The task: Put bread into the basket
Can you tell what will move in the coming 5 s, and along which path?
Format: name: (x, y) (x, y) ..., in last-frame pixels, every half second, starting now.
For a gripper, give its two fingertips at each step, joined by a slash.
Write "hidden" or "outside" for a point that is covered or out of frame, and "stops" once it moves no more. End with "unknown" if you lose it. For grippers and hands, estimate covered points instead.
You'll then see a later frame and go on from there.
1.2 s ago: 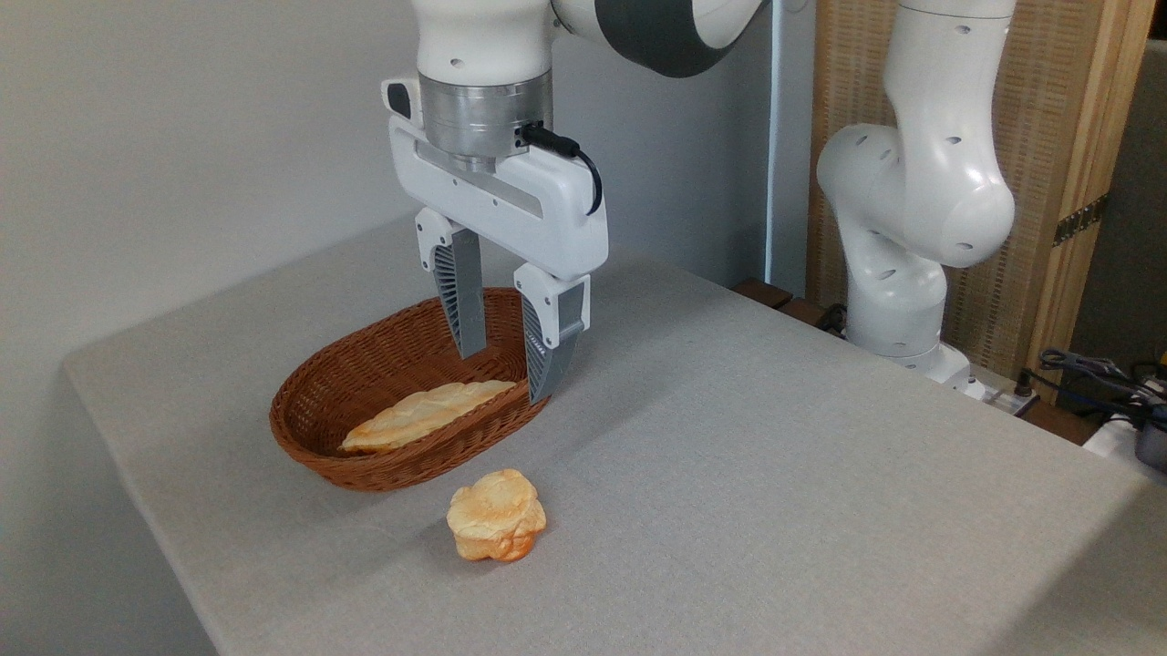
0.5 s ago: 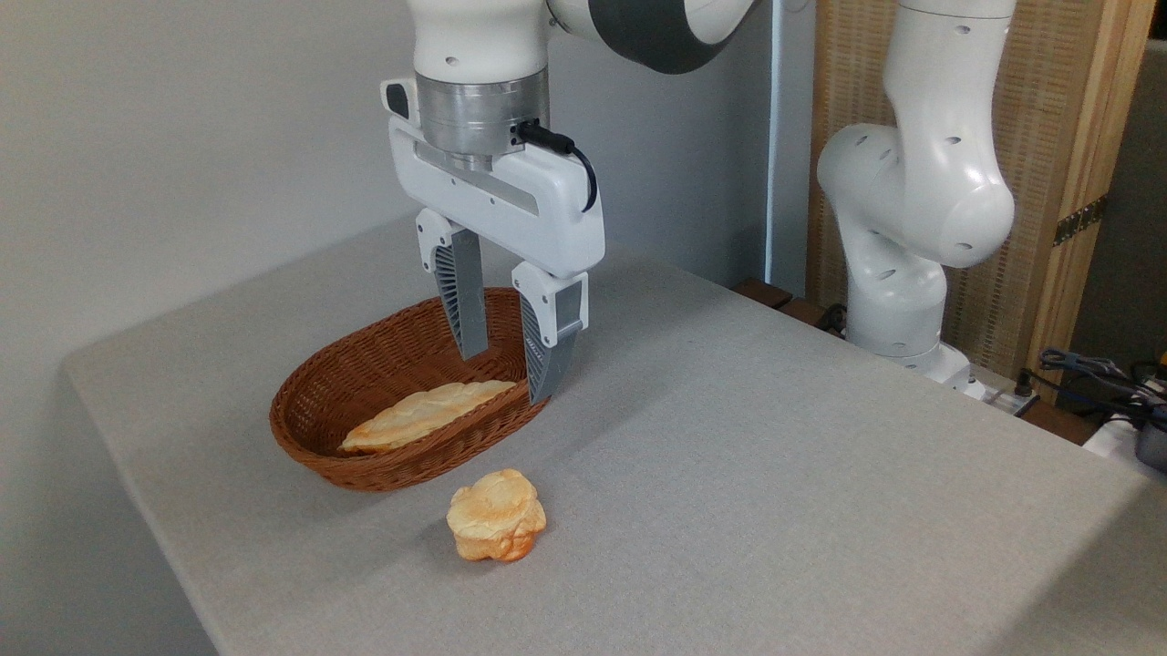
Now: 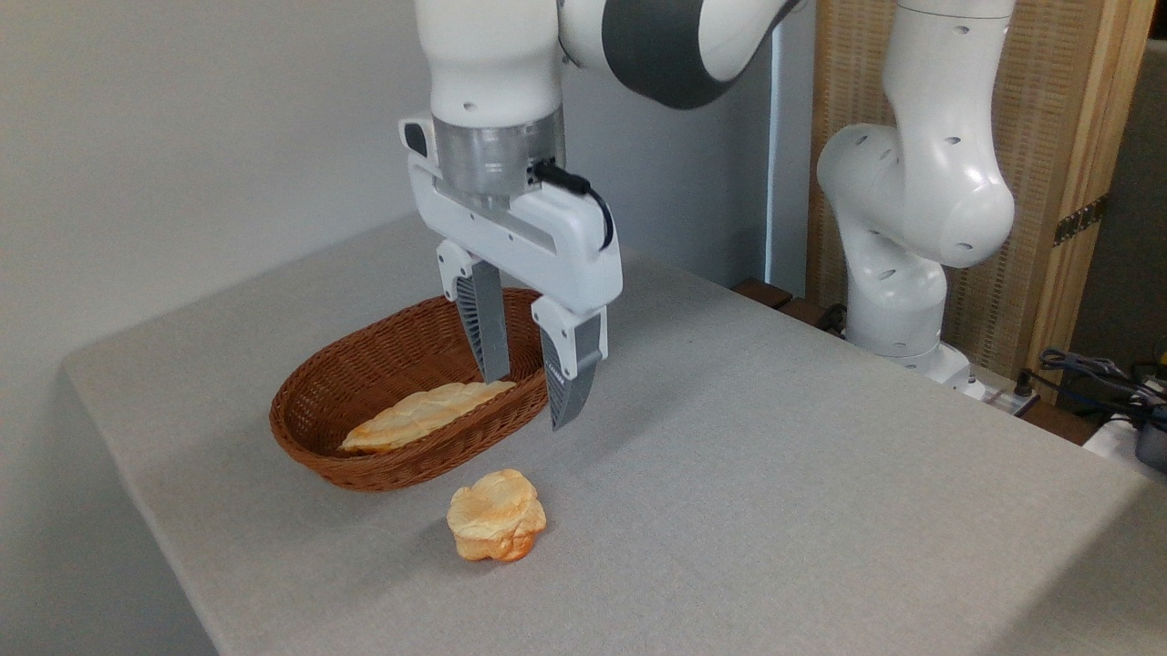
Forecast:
round golden bread roll: (496, 516) (496, 516) (481, 514) (478, 511) (473, 511) (431, 478) (385, 384) (438, 344) (501, 338) (489, 343) (483, 344)
white gripper with gray fingers: (494, 379)/(563, 428) (481, 454)/(545, 507) (472, 497)/(525, 548) (471, 504)/(513, 545) (468, 505)/(499, 535) (424, 464)/(455, 495) (380, 371)/(409, 402) (420, 338)/(447, 364) (432, 335)/(473, 382) (437, 385)/(488, 434) (443, 417)/(505, 467)

